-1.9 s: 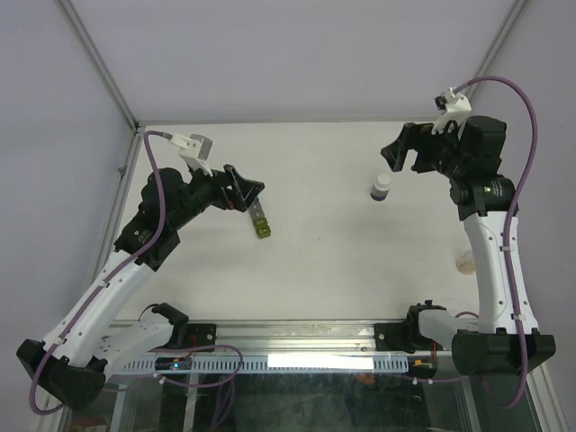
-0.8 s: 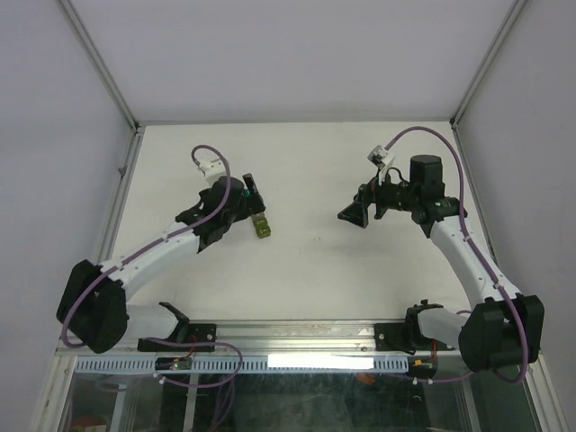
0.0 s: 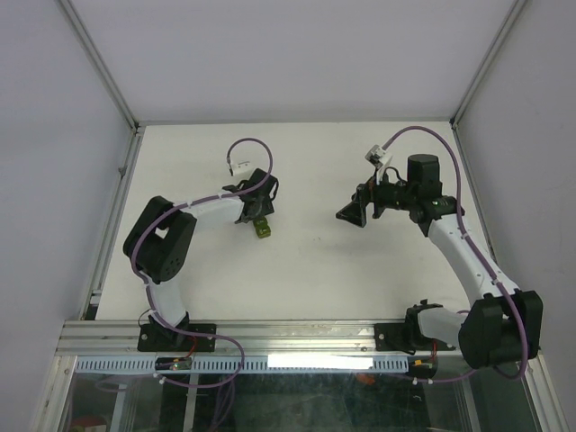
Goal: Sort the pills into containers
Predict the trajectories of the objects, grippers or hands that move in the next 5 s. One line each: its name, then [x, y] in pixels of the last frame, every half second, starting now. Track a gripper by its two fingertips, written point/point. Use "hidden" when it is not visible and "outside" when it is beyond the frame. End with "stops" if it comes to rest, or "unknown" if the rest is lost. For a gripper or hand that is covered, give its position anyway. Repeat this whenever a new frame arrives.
multicoloured pill organizer strip: [255, 210] [261, 212] [281, 231] [290, 242] [292, 245] [292, 245] [292, 245] [293, 245] hidden [292, 245] [292, 245]
robot's left gripper: [244, 216]/[263, 210] [257, 217]/[268, 217] [284, 232]/[294, 241] [288, 236]/[301, 256] [274, 226]/[295, 247] [268, 245]/[279, 249] [264, 235]/[266, 235] [271, 249]/[273, 249] [312, 268]/[313, 268] [289, 245]/[290, 245] [283, 269]/[284, 269]
robot's right gripper: [336, 214]/[351, 197] [335, 216]/[348, 199] [332, 216]/[343, 202] [342, 216]/[352, 200] [345, 248]/[346, 216] [334, 260]/[333, 233] [328, 258]/[331, 237] [328, 250]/[332, 233] [331, 243]/[337, 226] [331, 241]/[337, 223] [335, 235]/[342, 217]

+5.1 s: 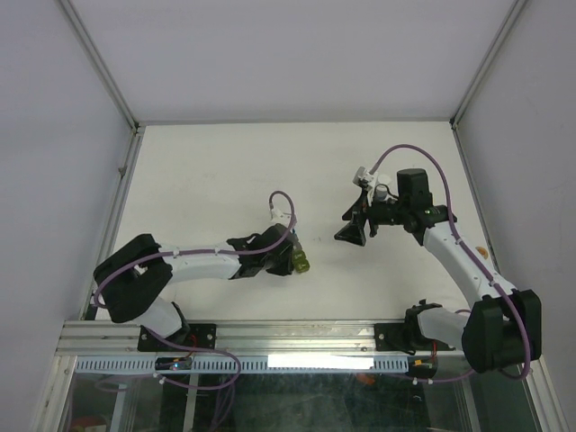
multicoloured pill organizer strip: [292, 245] [295, 244] [295, 244] [295, 244] [295, 244] [295, 244] [296, 244] [298, 245] [306, 251] [317, 258] [320, 262]
robot's left gripper: [292, 268]/[292, 268] [315, 254]/[316, 254] [278, 242]/[300, 260] [266, 244]/[286, 264] [269, 244]/[285, 262] [273, 247]/[286, 263] [277, 247]/[287, 262] [281, 252]/[288, 266] [288, 257]/[294, 269] [296, 262]/[299, 274] [299, 260]/[303, 278]
robot's right gripper: [335, 235]/[342, 217] [336, 234]/[343, 216] [336, 242]/[340, 214] [328, 260]/[320, 229] [329, 264]/[322, 234] [329, 265]/[322, 235] [329, 265]/[322, 235] [329, 266]/[322, 236] [329, 268]/[322, 239] [335, 273]/[326, 244] [332, 274]/[323, 246]

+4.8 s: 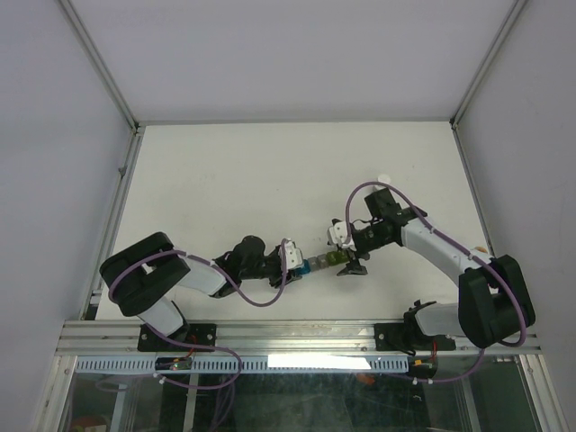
robot's right gripper: [336, 274]/[327, 245] [328, 274]/[320, 245] [320, 275]/[313, 248] [316, 274]/[310, 253] [315, 270]/[311, 257] [316, 271]/[312, 259] [316, 272]/[313, 260] [315, 264]/[314, 249] [314, 251]/[315, 242] [312, 251]/[315, 238] [315, 249]/[316, 232]

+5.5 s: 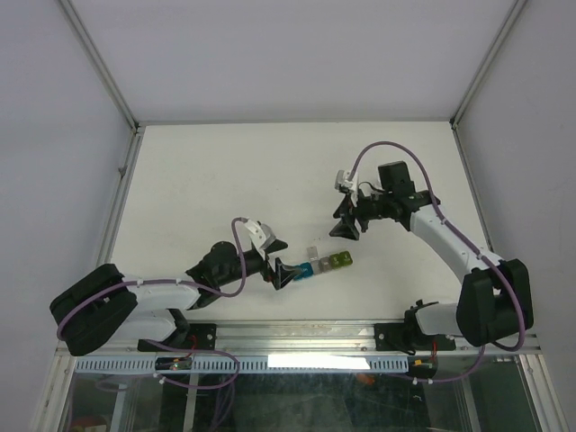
clear pill bottle with orange top: hidden hidden [471, 259] [471, 259] [471, 259] [470, 259] [467, 258] [435, 255] [378, 273] [363, 279] [363, 279]
robot's left gripper: [288, 246]/[303, 269] [299, 237]/[312, 257] [302, 233]/[313, 253] [303, 233]/[316, 252] [303, 240]/[315, 257] [299, 242]/[310, 260] [297, 245]/[308, 263] [297, 249]/[305, 271] [305, 257]/[314, 285] [319, 268]/[331, 300] [324, 262]/[339, 292]
robot's right gripper: [330, 232]/[333, 216] [365, 209]/[378, 189] [444, 227]/[471, 214] [473, 251]/[498, 242] [464, 254]/[485, 245] [468, 253]/[484, 246] [470, 253]/[481, 248] [437, 246]/[446, 238] [374, 267]/[376, 254] [360, 289]/[360, 262] [360, 284]/[365, 254]

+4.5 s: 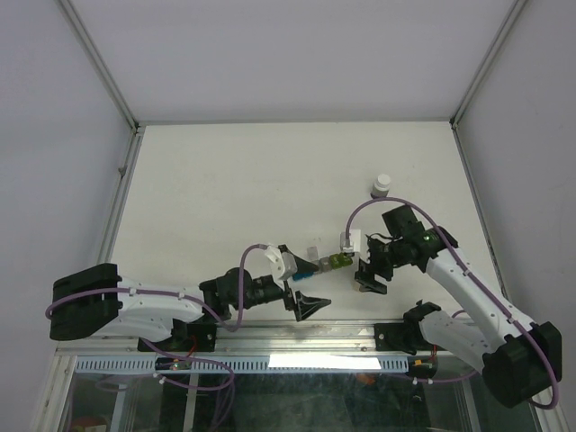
clear pill bottle with orange top: [363, 279] [363, 279] [363, 279] [363, 279] [363, 279] [362, 279] [361, 280] [361, 285] [362, 291] stops
robot's left gripper: [319, 268]/[331, 300] [324, 262]/[339, 292] [347, 260]/[361, 293] [344, 267]/[357, 295] [347, 270]/[361, 297] [354, 267]/[369, 291] [361, 268]/[372, 285] [361, 282]/[367, 298] [364, 291]/[369, 307] stops
robot's right gripper: [360, 289]/[360, 263] [360, 284]/[365, 254] [366, 266]/[375, 238] [369, 275]/[376, 247] [363, 281]/[368, 253] [362, 280]/[370, 254] [364, 280]/[373, 253] [366, 282]/[370, 252] [367, 296]/[365, 265] [364, 294]/[362, 265] [362, 293]/[360, 272]

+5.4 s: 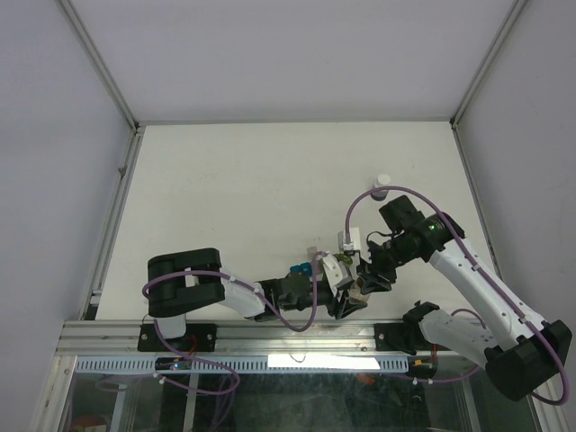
robot's left gripper: [361, 288]/[367, 303] [357, 286]/[360, 302] [355, 291]/[356, 307] [354, 285]/[357, 301] [352, 280]/[357, 295] [353, 279]/[358, 294] [357, 284]/[360, 300] [359, 290]/[360, 306] [357, 286]/[359, 302] [356, 284]/[359, 299] [361, 286]/[362, 302]
robot's right gripper: [361, 291]/[360, 278] [364, 291]/[356, 278] [365, 294]/[355, 257] [357, 289]/[358, 258] [354, 284]/[356, 260] [353, 279]/[353, 267] [361, 285]/[356, 274] [364, 291]/[353, 258] [360, 292]/[359, 264] [357, 285]/[357, 275] [364, 289]/[356, 277]

